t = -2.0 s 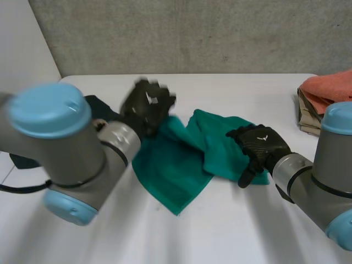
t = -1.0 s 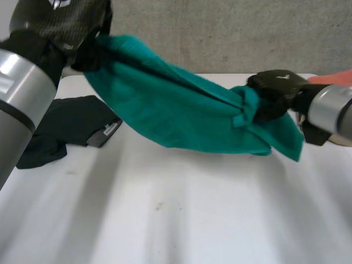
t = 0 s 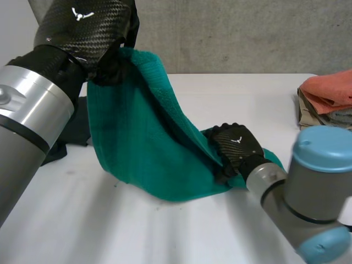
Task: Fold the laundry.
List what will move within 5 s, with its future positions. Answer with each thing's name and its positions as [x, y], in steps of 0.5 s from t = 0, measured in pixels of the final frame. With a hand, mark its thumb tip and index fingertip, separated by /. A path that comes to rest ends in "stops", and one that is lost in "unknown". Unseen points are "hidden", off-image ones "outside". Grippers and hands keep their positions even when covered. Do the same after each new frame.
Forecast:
teal towel: [164, 140] [168, 133] [203, 132] [187, 82] [215, 132] [205, 124] [195, 116] [201, 130] [216, 159] [213, 163] [211, 168]
left robot hand: [124, 71] [109, 62] [122, 69] [111, 65] [121, 114] [116, 86] [112, 75] [109, 109] [107, 168] [101, 188] [96, 209]
right robot hand: [218, 179]/[208, 140] [242, 128]/[233, 113] [286, 96]/[274, 85] [278, 85]/[264, 71] [265, 154]/[254, 113] [281, 172]/[270, 139] [298, 155]/[289, 134] [321, 134]/[308, 120] [338, 145]/[319, 130] [339, 162]/[318, 146] [340, 180]/[318, 162]

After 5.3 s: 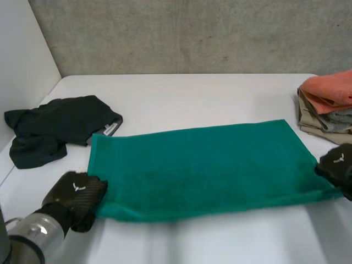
teal towel: [209, 171] [206, 164] [202, 157] [201, 155] [201, 155] [203, 155] [218, 159] [213, 162] [194, 164] [194, 164] [197, 165]
left robot hand: [92, 221] [98, 189] [103, 157] [119, 147] [121, 142] [114, 147] [105, 144] [103, 141] [133, 152] [160, 168] [145, 167]
right robot hand: [340, 191]/[317, 172] [321, 176]/[298, 148] [302, 162]/[279, 125] [295, 165]/[271, 124] [296, 168]/[276, 132] [298, 165]/[280, 137] [275, 132]/[260, 113] [218, 130]/[207, 115] [198, 166]/[187, 147] [262, 183]/[246, 157] [262, 186]/[246, 161]

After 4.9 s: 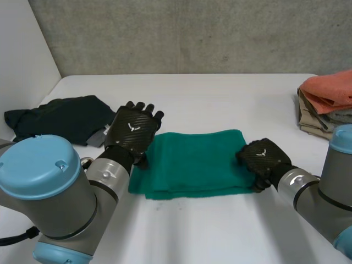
teal towel: [194, 164] [197, 167] [184, 169] [182, 172] [179, 173] [179, 173] [177, 172] [172, 159] [241, 81] [317, 78] [332, 85]
left robot hand: [145, 167] [138, 159] [140, 146] [161, 164] [163, 182] [168, 155] [168, 153] [167, 152] [175, 139] [185, 145] [195, 147]
right robot hand: [256, 189]/[239, 162] [230, 180]/[215, 163] [179, 172]/[164, 143] [206, 171]/[188, 122] [212, 186]/[187, 141] [210, 191]/[183, 146] [200, 199]/[178, 162] [196, 172]/[179, 148] [261, 76]/[251, 55] outside outside

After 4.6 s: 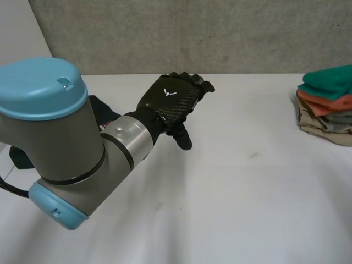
dark navy shorts: [61, 128] [61, 128] [61, 128] [61, 128] [68, 113] [161, 145] [184, 153] [184, 153] [181, 135] [190, 151] [198, 168]
left robot hand: [187, 147] [197, 146] [197, 127] [93, 121] [80, 90] [158, 105] [145, 132] [100, 203] [110, 139] [121, 162] [133, 184]
right robot hand: outside outside outside [262, 174]/[238, 124] [271, 170]/[249, 119] [286, 160]/[268, 108] [286, 173]/[263, 116] [217, 199]/[190, 155] [239, 132]/[225, 107] [252, 142]/[235, 120] [264, 152]/[245, 132]

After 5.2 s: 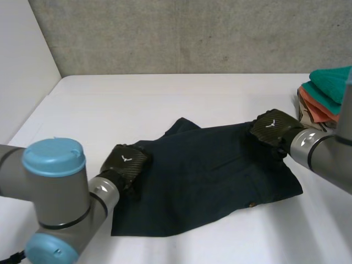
dark navy shorts: [201, 175] [201, 170] [201, 165] [201, 158] [202, 139] [206, 166] [207, 159] [207, 151] [208, 144] [206, 141] [199, 159]
left robot hand: [137, 194] [142, 175] [147, 157] [145, 136] [131, 105] [139, 147] [144, 145] [150, 143] [156, 140] [159, 140] [154, 146]
right robot hand: [269, 156]/[249, 137] [264, 160]/[243, 135] [258, 164]/[238, 133] [258, 159]/[244, 130] [283, 105]/[268, 101] [274, 148]/[261, 137] [270, 135]/[257, 124] [265, 122]/[253, 110] [261, 109]/[249, 97] [256, 103]/[245, 91] [250, 125]/[238, 113]

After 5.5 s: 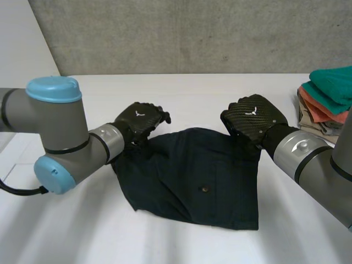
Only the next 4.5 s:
dark navy shorts: [193, 177] [193, 182] [186, 127] [176, 66] [176, 126] [176, 141] [175, 140] [183, 158] [189, 85] [183, 91]
left robot hand: [149, 153] [147, 172] [146, 179] hidden [134, 173] [132, 178] [121, 178] [124, 176] hidden [132, 176]
right robot hand: [245, 147]/[231, 135] [239, 162]/[219, 135] [228, 172]/[218, 144] outside [235, 164]/[220, 146] [236, 174]/[221, 154] [244, 169]/[228, 148] [248, 167]/[233, 148] [252, 75]/[243, 61] [246, 101]/[234, 85]

